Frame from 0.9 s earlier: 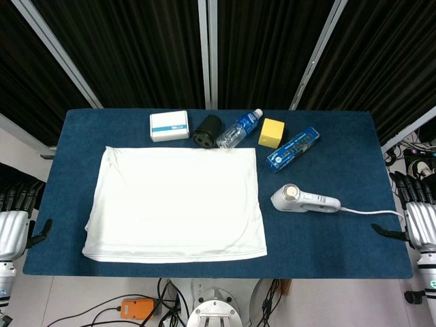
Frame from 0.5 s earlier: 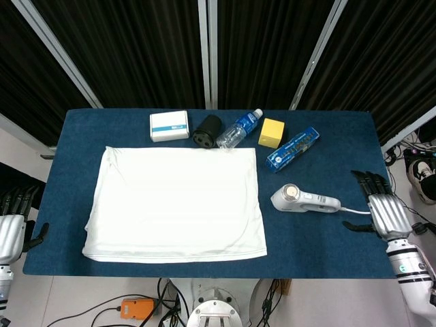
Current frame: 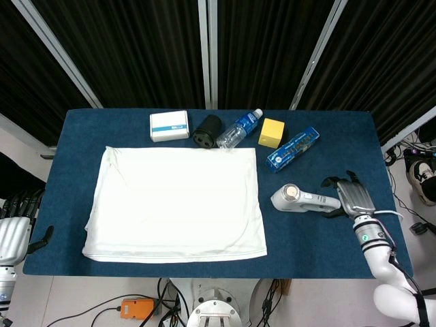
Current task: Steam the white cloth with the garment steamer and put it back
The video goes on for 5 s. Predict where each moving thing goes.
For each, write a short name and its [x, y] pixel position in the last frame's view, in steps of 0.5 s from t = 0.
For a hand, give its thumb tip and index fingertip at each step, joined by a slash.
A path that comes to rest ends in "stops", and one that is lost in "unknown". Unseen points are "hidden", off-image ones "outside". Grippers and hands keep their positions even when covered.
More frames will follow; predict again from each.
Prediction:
white handheld garment steamer: [303, 200] [303, 200] [304, 201] [304, 203] [302, 208] [302, 210] [294, 204] [272, 195] [248, 194] [230, 199] [222, 217]
left robot hand: [52, 226]/[44, 190] [54, 225]/[47, 189] [53, 226]/[47, 190] [54, 227]/[48, 190] [56, 228]/[49, 191] [58, 228]/[52, 191] [71, 224]/[68, 188] [116, 223]/[125, 193] [138, 224]/[148, 198] [147, 224]/[155, 202] [149, 225]/[156, 202]
right robot hand: [322, 215]/[322, 185] [309, 213]/[311, 191] [308, 215]/[311, 193] [306, 220]/[310, 195] [303, 223]/[308, 200] [302, 220]/[307, 201] [295, 212]/[299, 194] [273, 202]/[275, 185] [249, 200]/[250, 183] [232, 204]/[232, 189] [225, 221]/[223, 205]

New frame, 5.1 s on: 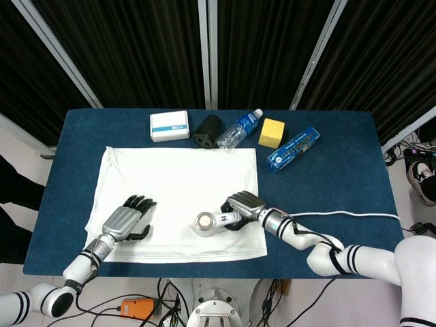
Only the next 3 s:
white handheld garment steamer: [221, 222] [226, 215] [223, 217] [240, 228] [277, 209] [299, 199] [302, 198]
left robot hand: [149, 225]/[157, 202] [150, 225]/[157, 202] [150, 225]/[158, 202] [145, 223]/[152, 199] [132, 216]/[138, 192] [116, 213]/[119, 187] [96, 211]/[95, 184]
right robot hand: [225, 226]/[222, 210] [229, 219]/[228, 202] [226, 221]/[224, 205] [243, 231]/[241, 215] [279, 214]/[281, 198] [305, 207]/[307, 184] [319, 209]/[318, 170]

